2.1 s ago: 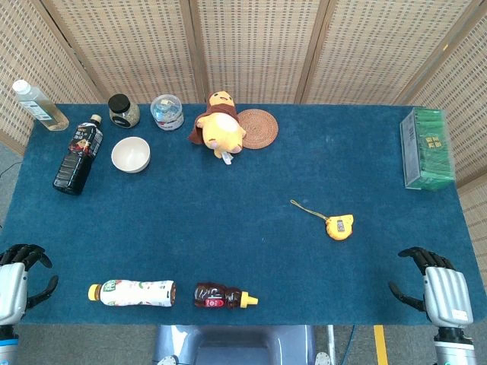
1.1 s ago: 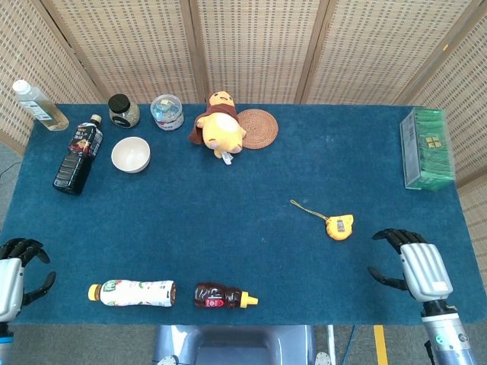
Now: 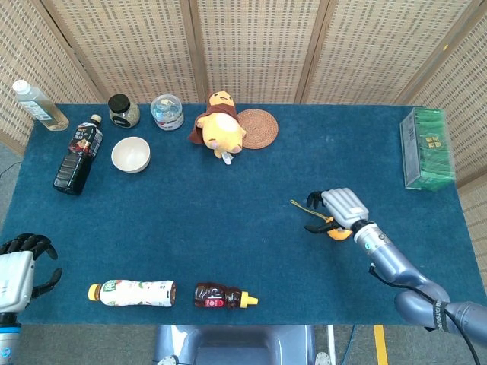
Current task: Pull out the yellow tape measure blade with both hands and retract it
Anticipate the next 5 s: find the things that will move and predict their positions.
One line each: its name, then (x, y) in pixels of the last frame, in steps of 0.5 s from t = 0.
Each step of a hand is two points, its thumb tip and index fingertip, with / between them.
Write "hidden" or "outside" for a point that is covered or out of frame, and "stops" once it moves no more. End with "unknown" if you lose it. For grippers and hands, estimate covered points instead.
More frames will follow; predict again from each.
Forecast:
yellow tape measure: (339, 227) (339, 227) (339, 227) (340, 230) (346, 236) (348, 242) (348, 242) (348, 242) (348, 242) (350, 240) (357, 236)
left robot hand: (61, 268)/(56, 258) (57, 271)/(52, 262) (52, 274)/(47, 264) (54, 273)/(49, 263) (55, 273)/(51, 263) (56, 273)/(52, 263) (54, 273)/(49, 263) (48, 275)/(43, 265) (46, 275)/(39, 265) stops
right robot hand: (305, 227)/(308, 205) (302, 227)/(307, 209) (303, 227)/(308, 212) (303, 233)/(307, 218) (308, 248)/(312, 232) (315, 256)/(318, 237) (320, 248)/(324, 216) (323, 243)/(330, 198) (325, 245)/(331, 200) (342, 246)/(349, 202) (358, 246)/(366, 202)

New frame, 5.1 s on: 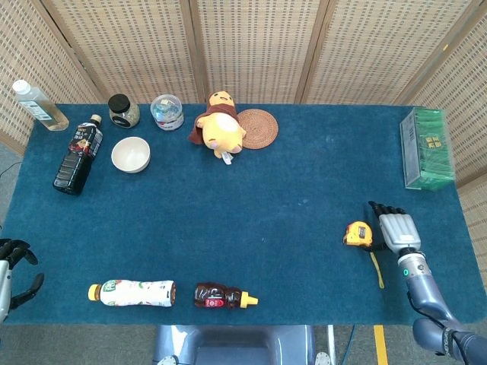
yellow tape measure: (358, 235) (358, 235) (358, 235) (358, 234) (359, 236) (358, 235) (348, 232) (327, 230) (312, 225) (297, 221) (282, 221)
left robot hand: (42, 274)/(36, 264) (40, 275)/(34, 265) (39, 274)/(33, 264) (40, 274)/(34, 263) (42, 273)/(36, 263) (44, 272)/(39, 262) (63, 265)/(59, 255) (109, 249)/(106, 237) (167, 236)/(165, 222) (215, 232)/(215, 218) (240, 233)/(240, 218)
right robot hand: (361, 246)/(369, 202) (355, 246)/(360, 214) (351, 245)/(359, 218) (349, 244)/(360, 220) (351, 246)/(361, 221) (350, 245)/(360, 221) (339, 242)/(349, 218) (319, 241)/(328, 216) (304, 237)/(314, 211) (288, 233)/(299, 207) (274, 233)/(284, 207)

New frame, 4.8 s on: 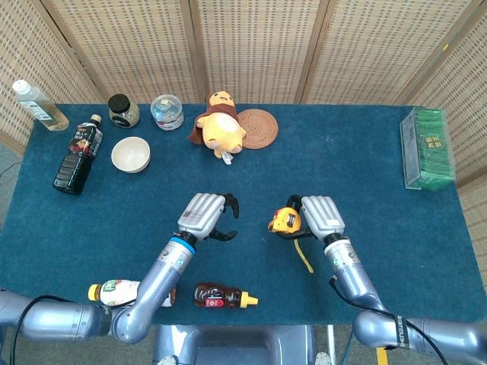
yellow tape measure: (285, 221) (278, 221) (275, 221) (275, 221) (274, 220) (273, 219) (275, 218) (278, 217) (281, 217) (286, 218) (293, 219)
left robot hand: (236, 232)/(237, 218) (245, 234)/(245, 218) (256, 236)/(254, 219) (262, 235)/(259, 220) (263, 233)/(259, 219) (263, 231)/(259, 219) (260, 228)/(258, 218) (259, 224)/(258, 219) (257, 223)/(256, 218) (250, 222)/(249, 217) (238, 222)/(236, 217)
right robot hand: (277, 233)/(288, 207) (269, 233)/(280, 207) (266, 233)/(277, 206) (265, 233)/(277, 205) (265, 233)/(275, 205) (265, 232)/(276, 204) (267, 230)/(278, 203) (271, 229)/(282, 202) (274, 228)/(284, 202) (279, 228)/(290, 203) (287, 230)/(297, 203)

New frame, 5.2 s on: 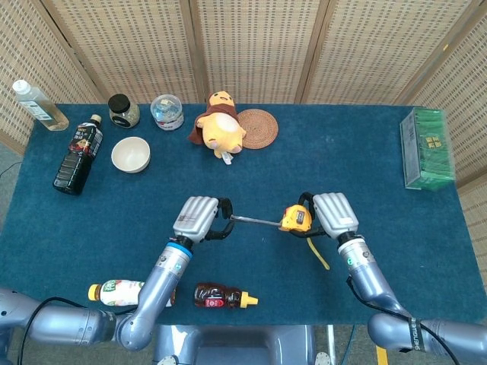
yellow tape measure: (296, 219) (304, 221) (310, 220) (311, 219) (310, 220) (301, 221) (296, 221) (298, 221) (307, 222) (317, 227) (322, 230)
left robot hand: (233, 221)/(231, 217) (205, 220)/(203, 216) (176, 220)/(173, 216) (170, 221)/(168, 216) (180, 221)/(178, 216) (217, 222)/(215, 217) (241, 225)/(240, 217) (236, 227)/(237, 212) (202, 225)/(203, 206) (149, 237)/(148, 217) (110, 247)/(107, 226)
right robot hand: (290, 230)/(300, 204) (298, 232)/(308, 205) (305, 231)/(314, 204) (306, 231)/(315, 204) (304, 232)/(314, 205) (296, 232)/(306, 205) (291, 232)/(301, 205) (294, 232)/(303, 206) (302, 233)/(312, 208) (312, 238)/(321, 213) (318, 239)/(324, 211)

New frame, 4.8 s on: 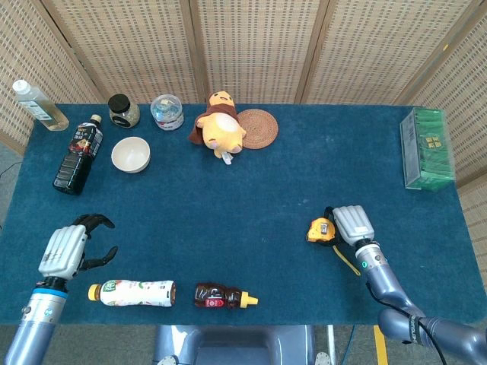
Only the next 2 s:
left robot hand: (116, 247)/(114, 227) (100, 246)/(97, 226) (78, 244)/(72, 233) (59, 259)/(48, 261) (49, 271)/(36, 278)
right robot hand: (317, 241)/(326, 217) (318, 236)/(320, 202) (325, 226)/(335, 211) (367, 244)/(383, 241) (394, 256)/(414, 260)

